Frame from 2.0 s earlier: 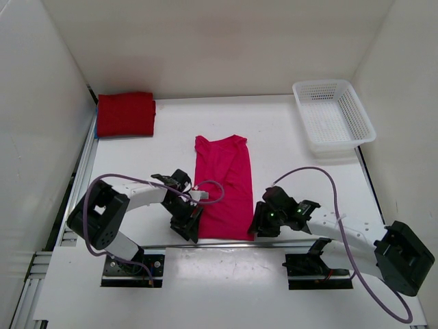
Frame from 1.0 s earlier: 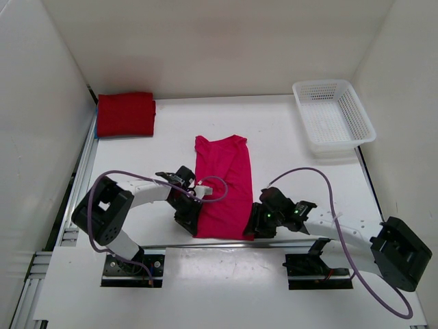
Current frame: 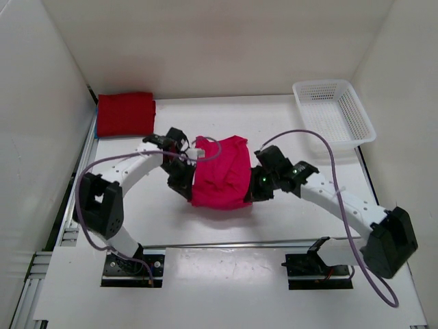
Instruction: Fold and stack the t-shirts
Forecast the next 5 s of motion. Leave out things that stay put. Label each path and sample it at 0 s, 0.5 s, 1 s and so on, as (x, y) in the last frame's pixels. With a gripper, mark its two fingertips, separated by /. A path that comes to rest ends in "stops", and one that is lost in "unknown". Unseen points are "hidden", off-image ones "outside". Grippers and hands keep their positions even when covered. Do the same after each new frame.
pink t-shirt: (221, 173) (219, 164) (220, 161) (219, 158) (219, 158) (219, 154) (219, 153) stops
robot's left gripper: (190, 198)/(191, 198) (193, 152)/(194, 152) (198, 145)/(199, 145) (188, 139)/(197, 139) (164, 124)/(177, 124) (161, 142)/(174, 141) (178, 140)/(191, 141) (195, 129)/(202, 131) (188, 128)/(199, 130) (173, 116)/(193, 119) (187, 151)/(204, 153)
robot's right gripper: (244, 199)/(244, 199) (245, 153)/(245, 153) (247, 143)/(247, 143) (246, 140)/(249, 141) (235, 139)/(235, 139) (220, 145)/(220, 145) (225, 125)/(225, 125) (239, 118)/(239, 118) (243, 131)/(243, 131) (245, 133)/(246, 134) (243, 158)/(246, 159)

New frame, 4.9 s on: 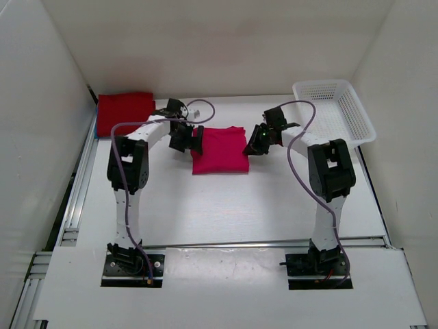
pink t-shirt: (220, 151) (217, 149) (208, 145) (183, 129) (171, 120) (147, 113) (142, 112) stops
robot's left gripper: (184, 150)/(201, 152) (201, 155)/(207, 155) (191, 144)/(192, 144) (159, 115)/(161, 115) (153, 110)/(155, 110) (126, 104)/(128, 104) (120, 100)/(122, 100) (110, 110)/(130, 108) (108, 97)/(132, 95) (150, 127)/(170, 129) (158, 127)/(177, 130)
robot's right gripper: (244, 151)/(246, 153) (242, 162)/(245, 163) (243, 159)/(246, 161) (246, 156)/(249, 157) (249, 156)/(252, 157) (250, 159)/(253, 160) (249, 155)/(252, 156) (246, 157)/(250, 159) (233, 159)/(237, 160) (217, 155)/(220, 157) (219, 163)/(223, 165)

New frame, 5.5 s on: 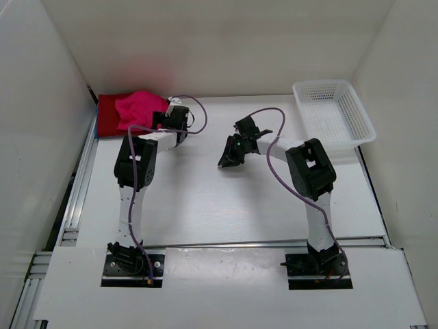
pink t-shirt: (142, 111) (141, 111) (160, 125) (188, 150) (194, 157) (193, 156) (199, 161) (208, 168) (211, 172) stops
robot's left gripper: (151, 129)/(170, 129) (157, 126)/(158, 126) (178, 139)/(179, 139) (209, 173)/(223, 188) (174, 137)/(196, 142) (118, 156)/(141, 152) (123, 163)/(145, 160) (150, 173)/(171, 173) (171, 139)/(189, 138) (177, 150)/(192, 149) (186, 151)/(190, 150)
robot's right gripper: (219, 163)/(223, 165) (220, 163)/(223, 165) (223, 162)/(227, 164) (249, 171)/(254, 173) (235, 177)/(243, 181) (208, 178)/(217, 183) (212, 183)/(212, 183) (227, 199)/(234, 202) (233, 152)/(240, 154) (228, 154)/(235, 155) (228, 154)/(230, 155)

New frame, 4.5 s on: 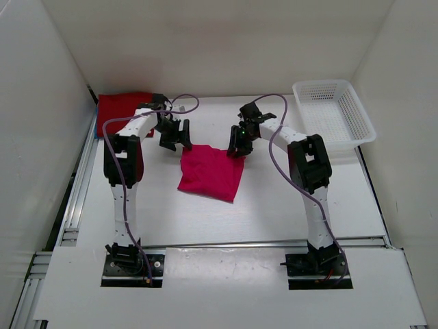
pink t-shirt: (211, 172) (211, 172) (211, 171) (213, 169) (214, 166) (215, 165) (216, 165) (216, 165) (216, 165) (217, 166) (196, 146)
robot's left gripper: (176, 150)/(192, 148) (185, 151)/(191, 150) (189, 150)/(190, 150) (196, 138)/(197, 138) (199, 136)/(200, 136) (199, 133)/(200, 133) (192, 135)/(203, 137) (178, 140)/(197, 142) (186, 156)/(202, 156) (208, 167)/(209, 166) (175, 139)/(178, 138)
robot's right gripper: (228, 154)/(235, 155) (228, 154)/(231, 155) (230, 152)/(230, 152) (238, 156)/(238, 156) (246, 149)/(246, 149) (247, 149)/(247, 149) (245, 140)/(251, 143) (248, 156)/(254, 160) (242, 162)/(248, 165) (239, 161)/(245, 165) (244, 163)/(250, 166)

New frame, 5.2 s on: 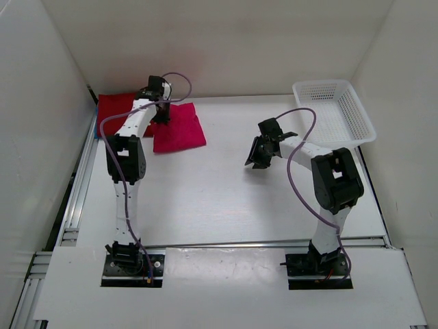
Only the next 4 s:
pink t-shirt: (177, 128) (163, 115) (145, 107) (131, 102) (128, 101) stops
robot's left gripper: (163, 123)/(166, 123) (152, 103)/(155, 103) (131, 99)/(135, 99) (116, 92)/(119, 92) (96, 101)/(112, 96) (84, 92)/(101, 81) (152, 102)/(179, 106) (105, 203)/(132, 206) (96, 220)/(124, 218)
robot's right gripper: (246, 163)/(253, 166) (248, 163)/(255, 166) (250, 162)/(257, 165) (250, 162)/(257, 164) (249, 161)/(257, 164) (245, 162)/(253, 164) (257, 160)/(268, 163) (284, 194)/(300, 201) (291, 205)/(310, 219)

